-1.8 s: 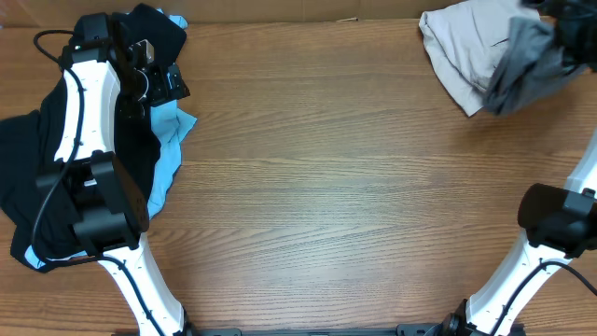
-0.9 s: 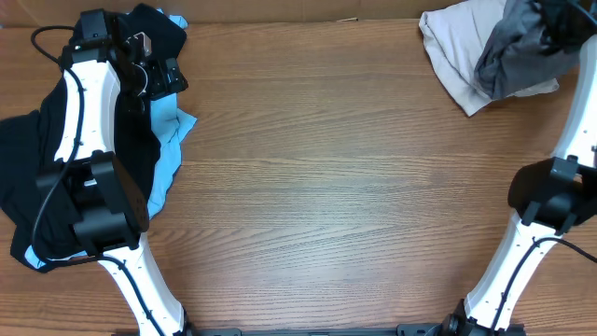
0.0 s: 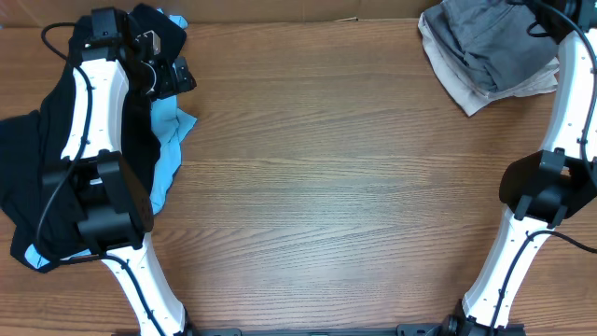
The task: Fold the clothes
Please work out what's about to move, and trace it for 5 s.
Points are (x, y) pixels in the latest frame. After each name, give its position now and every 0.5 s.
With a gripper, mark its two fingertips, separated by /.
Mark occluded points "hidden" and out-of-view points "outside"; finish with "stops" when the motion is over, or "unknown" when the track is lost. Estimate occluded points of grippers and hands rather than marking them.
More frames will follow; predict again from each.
grey shorts: (499, 41) (497, 40) (497, 43) (495, 55) (495, 57) (496, 57) (496, 57) (496, 57) (496, 57) (493, 49) (485, 39)
folded beige garment: (485, 52) (485, 52) (485, 56) (485, 71) (484, 75) (484, 75) (484, 75) (484, 75) (484, 75) (480, 68) (470, 58)
robot's left gripper: (158, 98)/(195, 83) (161, 97)/(198, 83) (170, 95)/(207, 82) stops
robot's right gripper: outside/(551, 15) outside (464, 37)/(499, 48) (462, 57)/(498, 70) outside/(529, 5) (493, 15)/(496, 16) (471, 24)/(498, 35) (486, 37)/(525, 58) (535, 98)/(547, 111) (489, 130)/(489, 130) (440, 103)/(440, 103)

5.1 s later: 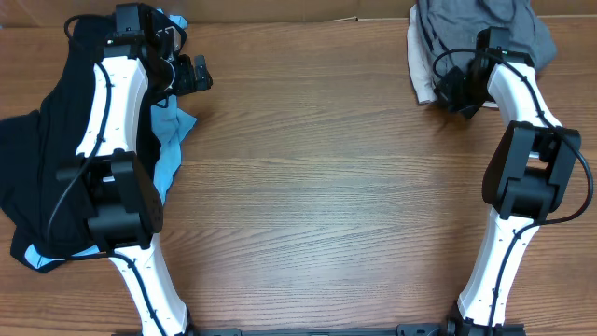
robot's right gripper: (438, 103)/(438, 103) (452, 90)/(462, 101) (469, 71)/(508, 102) (461, 84)/(498, 115) (450, 76)/(502, 78) (437, 121)/(493, 110) (424, 176)/(473, 163) (426, 186)/(474, 176) (433, 185)/(482, 178) (426, 191)/(472, 188) (426, 190)/(472, 188)

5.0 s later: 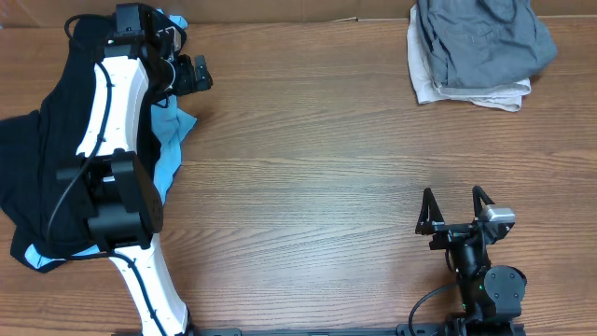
robot's left gripper: (173, 93)/(211, 81) (173, 93)/(211, 81) (177, 88)/(216, 78) (165, 30)/(221, 30) (129, 33)/(198, 38) (128, 67)/(197, 72) (153, 117)/(210, 125) (160, 182)/(211, 186) (167, 197)/(215, 198) stops

